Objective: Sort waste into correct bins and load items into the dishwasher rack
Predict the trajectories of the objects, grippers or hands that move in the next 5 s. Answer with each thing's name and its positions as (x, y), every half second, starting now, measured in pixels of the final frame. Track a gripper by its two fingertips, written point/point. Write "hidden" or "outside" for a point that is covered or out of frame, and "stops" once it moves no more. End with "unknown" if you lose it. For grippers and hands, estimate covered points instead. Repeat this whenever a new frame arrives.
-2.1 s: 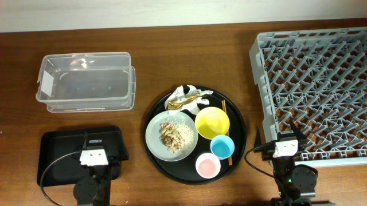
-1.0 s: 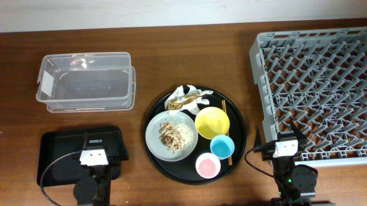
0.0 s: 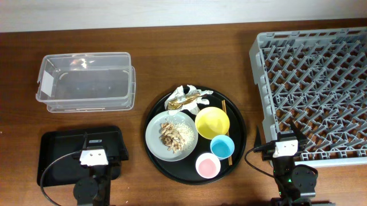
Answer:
robot's left gripper: (88, 133)/(119, 131) (88, 133)/(119, 131) (88, 133)/(119, 131) (120, 126)/(150, 146) (154, 163)/(168, 199) (119, 129)/(149, 154) (115, 103)/(144, 117) (129, 103)/(162, 109) (171, 101)/(196, 107) (175, 85)/(190, 89) (179, 89)/(195, 97)

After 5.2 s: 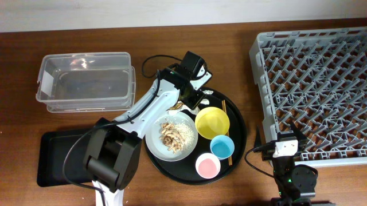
gold snack wrapper: (185, 101) (185, 101) (185, 101) hidden (185, 102) (185, 102) (185, 103) (183, 105) (180, 106) (177, 108) (147, 99)
robot's left gripper: (185, 91)/(198, 101) (187, 98)/(195, 106) (191, 103)/(191, 103) (186, 102)/(193, 110) (183, 97)/(193, 109) (185, 94)/(194, 105) (186, 100)/(192, 107) (186, 103)/(189, 106) (184, 104)/(188, 108) (186, 104)/(186, 104) (184, 91)/(184, 91)

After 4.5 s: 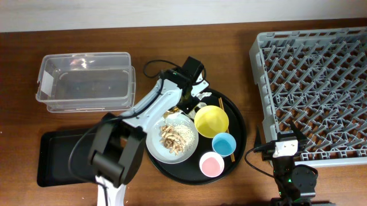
gold snack wrapper: (177, 108) (147, 99) (118, 90) (100, 85) hidden (89, 84) stops
large crumpled white napkin: (177, 104) (177, 104) (177, 104) (177, 104) (177, 104) (177, 104) (177, 104) (176, 105) (169, 102) (132, 72) (106, 78)
robot's left gripper: (186, 104)/(186, 104) (184, 91)/(184, 91) (118, 52)/(118, 52) (74, 74)/(93, 52) (144, 68)/(161, 64) (168, 93)/(183, 94) (169, 102)/(179, 101) (181, 104)/(181, 104) (166, 96)/(166, 96) (130, 62)/(130, 62) (78, 63)/(93, 50)

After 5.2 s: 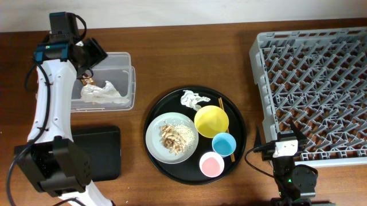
small crumpled white napkin: (194, 100) (194, 100) (194, 100) (194, 101) (160, 94) (127, 88) (100, 83) stops
robot's left gripper: (89, 66)/(105, 54) (164, 78)/(182, 77) (185, 99)/(201, 99) (190, 103)/(194, 103) (167, 80)/(167, 80) (109, 65)/(113, 63) (78, 87)/(101, 74) (55, 102)/(81, 80) (54, 140)/(82, 113) (39, 147)/(64, 116) (35, 153)/(57, 120)

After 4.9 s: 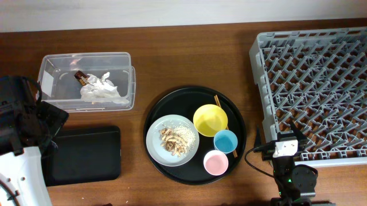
robot's right gripper: (258, 126)/(290, 122) (258, 126)/(290, 122) (258, 126)/(290, 122) (258, 126)/(290, 122) (258, 126)/(290, 122) (220, 185)/(228, 151) (220, 183)/(230, 149) (221, 180)/(228, 149) (246, 141)/(254, 124) (254, 119)/(271, 107) (256, 129)/(285, 127)

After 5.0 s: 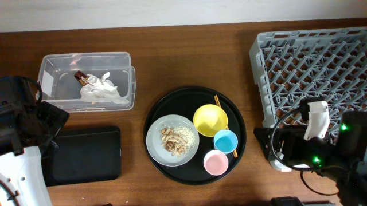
blue cup: (225, 141) (225, 141) hidden hidden (225, 141) (225, 141) (226, 141) (228, 141) (230, 136) (269, 88) (336, 68)
wooden chopstick: (225, 126) (225, 126) hidden hidden (225, 126) (225, 126) (225, 126) hidden hidden (229, 114) (229, 114)
robot's right gripper: (256, 129)/(285, 127) (232, 127)/(260, 122) (201, 139)/(233, 129) (193, 138)/(226, 133) (208, 132)/(230, 130) (211, 138)/(230, 135) (211, 142)/(226, 140) (218, 143)/(219, 143) (218, 138)/(218, 138) (259, 80)/(259, 80) (342, 56)/(342, 56)

